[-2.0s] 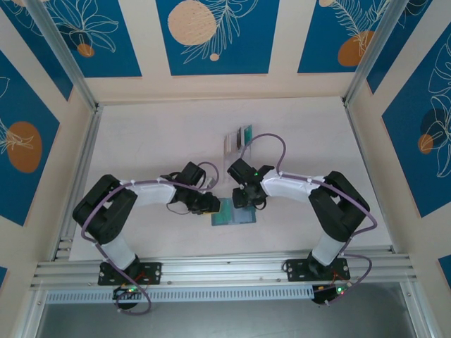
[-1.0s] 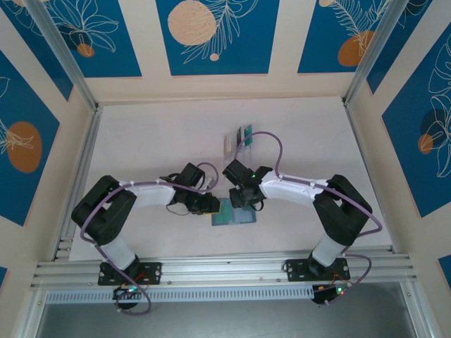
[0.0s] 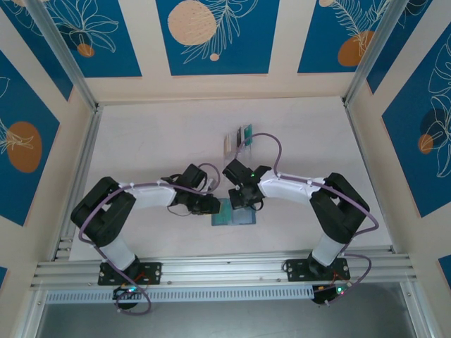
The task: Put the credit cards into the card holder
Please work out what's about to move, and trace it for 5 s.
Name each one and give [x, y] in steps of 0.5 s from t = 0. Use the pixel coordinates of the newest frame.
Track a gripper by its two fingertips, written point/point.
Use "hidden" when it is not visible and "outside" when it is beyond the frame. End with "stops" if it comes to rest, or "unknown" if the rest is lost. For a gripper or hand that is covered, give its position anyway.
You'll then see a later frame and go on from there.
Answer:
robot's right gripper: [240, 202]/[240, 202] [230, 202]/[234, 202] [229, 209]/[239, 211] [237, 215]/[248, 217] [235, 218]/[244, 220] [237, 223]/[248, 226] [230, 216]/[240, 220] [230, 209]/[241, 213] [224, 208]/[235, 212] [219, 206]/[228, 213] [215, 205]/[224, 213]

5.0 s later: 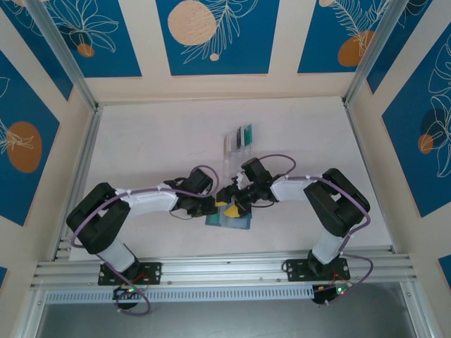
robot's left gripper: [210, 213]/[216, 212] [208, 213]/[214, 212] [208, 213]/[214, 212] [211, 213]/[217, 212] [214, 213]/[219, 212] [213, 213]/[219, 212] [210, 214]/[218, 213] [205, 216]/[217, 215] [201, 212]/[215, 211] [193, 211]/[207, 208] [187, 208]/[202, 204]
robot's right gripper: [214, 205]/[224, 213] [214, 205]/[228, 211] [215, 207]/[229, 214] [219, 207]/[231, 216] [219, 198]/[229, 206] [212, 198]/[222, 206] [209, 199]/[220, 207] [208, 201]/[219, 210] [206, 201]/[217, 209] [201, 206]/[214, 212] [203, 196]/[217, 201]

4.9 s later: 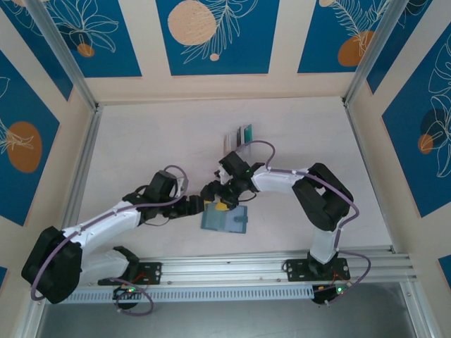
robot's left gripper: [188, 210]/[203, 207] [197, 186]/[208, 183] [216, 170]/[223, 167] [219, 169]/[226, 166] [219, 169]/[226, 166] [221, 164]/[228, 162] [224, 164]/[230, 162] stops
robot's right gripper: [202, 203]/[215, 208] [233, 151]/[244, 154] [251, 136]/[258, 139] [244, 132]/[249, 135] [240, 130]/[246, 133] [246, 129]/[254, 132] [240, 131]/[247, 134] [237, 131]/[244, 135] [236, 130]/[243, 134] stops

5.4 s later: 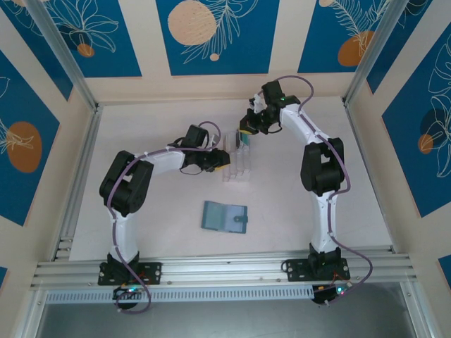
robot's left gripper: [225, 165]/[230, 163] [224, 162]/[229, 160] [225, 146]/[230, 144] [230, 136]/[233, 134] [246, 132]/[246, 132] [252, 139]/[252, 139] stops
robot's right gripper: [239, 130]/[239, 130] [241, 129]/[245, 131] [239, 133]/[243, 134] [246, 133]/[246, 134] [253, 134]/[253, 134] stops

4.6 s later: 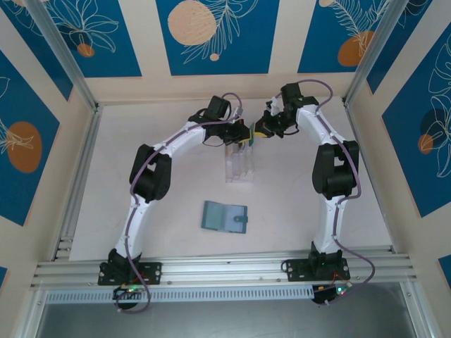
teal credit card: [252, 134] [253, 134] [254, 134] [260, 126] [262, 129] [260, 137] [242, 179] [234, 202] [229, 214] stops
robot's left gripper: [252, 139]/[252, 139] [252, 139]/[252, 139] [250, 139]/[250, 139] [240, 139]/[241, 139] [224, 161]/[225, 160] [217, 191]/[219, 191] [213, 206]/[216, 206] [207, 214]/[210, 214] stops
robot's right gripper: [253, 133]/[253, 133] [256, 132]/[256, 132] [259, 132]/[259, 132] [265, 125]/[265, 125] [266, 128]/[266, 128] [264, 134]/[264, 134] [247, 179]/[247, 179] [239, 205]/[239, 205] [234, 214]/[234, 214] stops

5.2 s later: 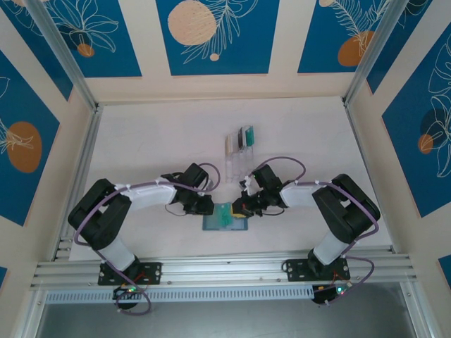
teal credit card: [225, 215] [218, 215] stops
robot's right gripper: [231, 213]/[231, 213] [224, 213]/[224, 213] [224, 213]/[224, 213] [222, 211]/[222, 211] [222, 210]/[227, 211] [231, 209]/[238, 209] [231, 199]/[238, 198] [231, 204]/[238, 202] [234, 203]/[235, 203] [233, 205]/[234, 204] [231, 201]/[237, 199]

